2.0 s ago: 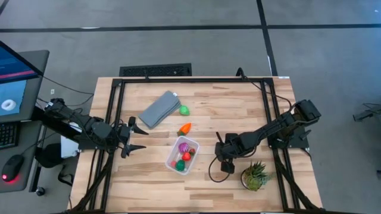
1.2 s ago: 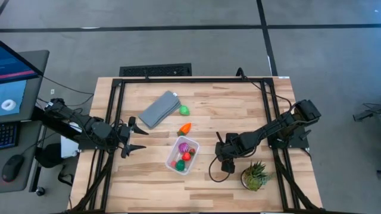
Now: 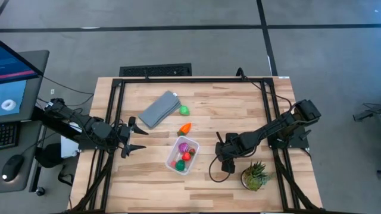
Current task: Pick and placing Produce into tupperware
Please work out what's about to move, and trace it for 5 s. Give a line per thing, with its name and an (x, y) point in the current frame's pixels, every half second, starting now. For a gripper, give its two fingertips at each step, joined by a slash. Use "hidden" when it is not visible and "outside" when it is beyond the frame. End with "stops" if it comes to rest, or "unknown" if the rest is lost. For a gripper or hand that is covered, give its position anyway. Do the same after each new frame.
peach-colored toy onion: hidden hidden (214, 150) (201, 144) (187, 142) (183, 144) (184, 146) (190, 148) stops
robot's right gripper: (223, 161)/(225, 151) (221, 160)/(222, 149) (213, 159)/(211, 147) (199, 151)/(197, 139) (185, 146)/(184, 134) (182, 151)/(180, 140) (183, 153)/(181, 142) (183, 155)/(180, 140) (191, 133)/(190, 120) (197, 127)/(196, 115) (195, 130)/(192, 118)

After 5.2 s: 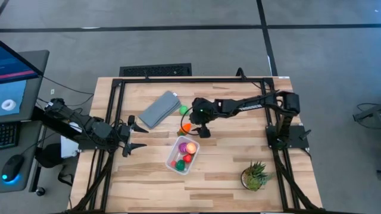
robot's left gripper: (149, 133)/(147, 145) (148, 127)/(148, 138) (148, 117)/(151, 128) (159, 116)/(160, 127) (170, 120)/(169, 130) (181, 124)/(179, 132) (182, 124)/(181, 133) (182, 122)/(181, 132) (183, 122)/(183, 132) stops
robot's right gripper: (192, 130)/(190, 119) (191, 132)/(188, 120) (198, 134)/(196, 123) (200, 135)/(198, 123) (213, 140)/(210, 124) (228, 144)/(229, 128) (238, 150)/(239, 133) (242, 153)/(245, 136) stops

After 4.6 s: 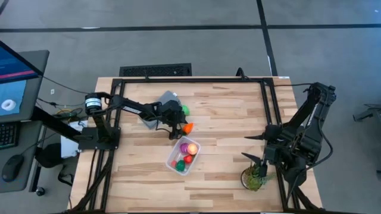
orange toy carrot: (187, 129) (186, 128) (186, 127) (185, 125) (182, 121) (180, 127) (181, 140) (183, 151) (185, 156) (183, 157) (182, 158)
robot's left gripper: (187, 124)/(186, 134) (185, 125)/(184, 133) (185, 126)/(184, 132) (184, 124)/(184, 130) (183, 120)/(182, 126) (180, 123)/(179, 130) (183, 138)/(180, 145) (184, 151)/(182, 158) (186, 155)/(183, 162) (187, 153)/(183, 163) (188, 140)/(184, 152)

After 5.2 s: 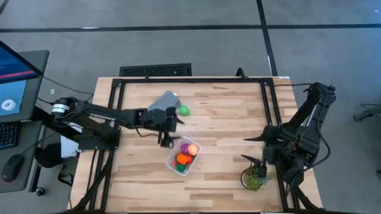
robot's left gripper: (185, 124)/(183, 137) (178, 102)/(178, 115) (178, 103)/(176, 114) (184, 101)/(180, 111) (185, 104)/(182, 114) (186, 106)/(182, 116) (185, 108)/(182, 118) (184, 110)/(182, 116) (185, 108)/(183, 115) (184, 114)/(182, 121) (183, 114)/(181, 121)

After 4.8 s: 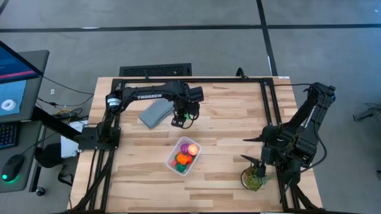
light green toy vegetable: (188, 115) (186, 119) (184, 122) (180, 133) (177, 143) (176, 149) (177, 153) (178, 154) (181, 153) (184, 151) (183, 150)
robot's left gripper: (184, 113)/(182, 121) (183, 111)/(181, 119) (184, 118)/(181, 127) (181, 131)/(177, 140) (178, 138)/(174, 147) (179, 146)/(175, 154) (180, 150)/(177, 159) (181, 151)/(178, 160) (184, 150)/(182, 159) (187, 146)/(185, 155) (187, 144)/(185, 154)

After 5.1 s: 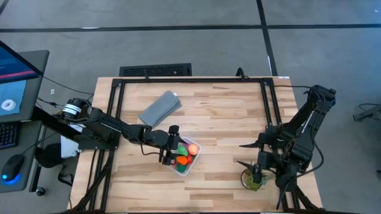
robot's left gripper: (187, 144)/(185, 154) (191, 137)/(189, 148) (183, 111)/(186, 121) (176, 103)/(179, 116) (158, 99)/(161, 111) (151, 104)/(153, 116) (141, 107)/(143, 118) (144, 110)/(145, 121) (148, 116)/(148, 127) stops
robot's right gripper: (237, 161)/(239, 146) (237, 161)/(239, 145) (237, 158)/(238, 143) (237, 141)/(241, 126) (245, 120)/(251, 106) (235, 125)/(234, 111) (240, 120)/(240, 106) (238, 124)/(238, 111) (239, 127)/(238, 115) (238, 131)/(236, 119) (235, 131)/(235, 119)

